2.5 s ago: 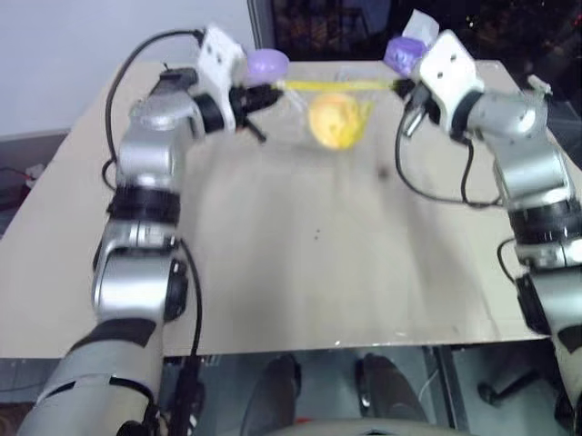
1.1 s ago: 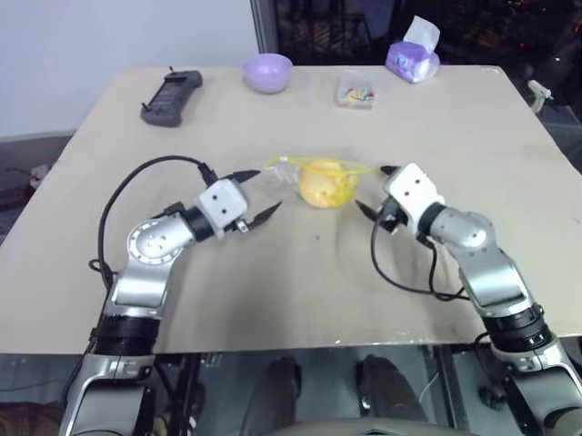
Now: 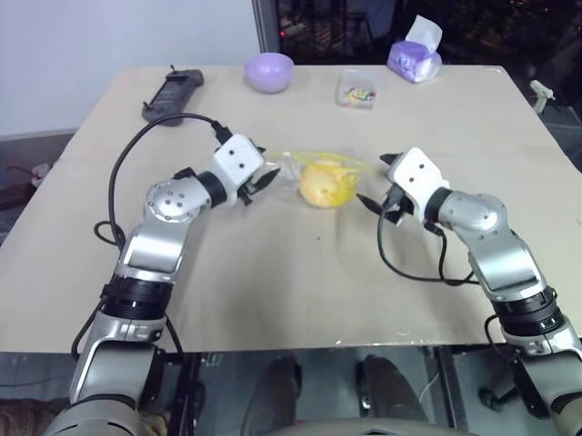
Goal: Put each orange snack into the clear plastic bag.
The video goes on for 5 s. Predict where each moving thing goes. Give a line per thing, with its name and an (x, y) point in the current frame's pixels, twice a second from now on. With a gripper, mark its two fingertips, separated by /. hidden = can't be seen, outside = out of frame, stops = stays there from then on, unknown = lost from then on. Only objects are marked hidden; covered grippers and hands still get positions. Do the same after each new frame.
clear plastic bag with yellow zipper: (315, 178) (315, 178) (315, 177) (316, 178) (319, 179) (322, 181) (323, 185) (324, 189) (319, 194) (314, 190) (310, 184)
left gripper: (266, 149)/(281, 168) (268, 144)/(283, 165) (270, 149)/(278, 159) (273, 158)/(276, 163) (276, 174)/(279, 178) (280, 191)/(282, 194) (285, 199)/(286, 203) (289, 211)/(290, 214) (288, 213)/(288, 217) (279, 199)/(281, 203) (277, 184)/(280, 188)
right gripper: (378, 157)/(356, 193) (378, 153)/(356, 190) (372, 161)/(362, 179) (368, 171)/(364, 179) (368, 182)/(363, 194) (368, 193)/(361, 210) (359, 164)/(345, 186) (345, 130)/(329, 151) (331, 171)/(324, 195) (355, 162)/(344, 186) (359, 204)/(349, 227)

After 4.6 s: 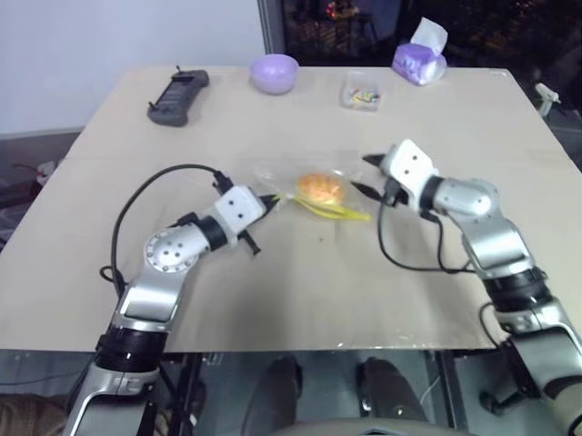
clear plastic bag with yellow zipper: (313, 189) (310, 184) (313, 181) (302, 162) (281, 140) (314, 160) (322, 184) stops
round orange snack: (321, 191) (320, 185) (321, 181) (306, 168) (278, 156) (310, 168) (319, 186) stops
left gripper: (277, 195)/(279, 199) (277, 184)/(280, 187) (276, 177)/(279, 181) (263, 141)/(265, 145) (248, 94)/(250, 98) (279, 126)/(282, 130) (295, 170)/(297, 174) stops
right gripper: (361, 158)/(349, 182) (360, 205)/(352, 224) (367, 200)/(364, 205) (382, 153)/(379, 157) (391, 96)/(388, 100) (342, 134)/(338, 142) (306, 154)/(299, 170) (305, 158)/(300, 170) (303, 163)/(301, 170) (307, 165)/(306, 171) (310, 163)/(308, 175)

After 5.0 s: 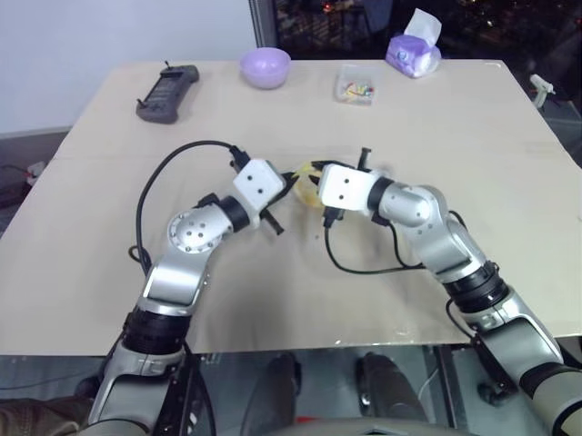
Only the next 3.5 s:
clear plastic bag with yellow zipper: (326, 182) (326, 182) (325, 182) (325, 181) (325, 176) (324, 158) (324, 140) (326, 117)
round orange snack: (321, 184) (321, 184) (321, 184) (320, 184) (320, 180) (324, 162) (328, 144) (331, 124)
left gripper: (296, 173)/(299, 176) (296, 173)/(298, 176) (294, 171)/(297, 175) (293, 171)/(296, 175) (289, 168)/(292, 173) (281, 143)/(284, 147) (273, 117)/(275, 122) (273, 108)/(276, 113)
right gripper: (310, 163)/(308, 175) (311, 162)/(308, 174) (311, 161)/(309, 173) (311, 164)/(311, 171) (327, 160)/(327, 168) (351, 131)/(350, 138) (375, 101)/(373, 108) (390, 83)/(388, 90)

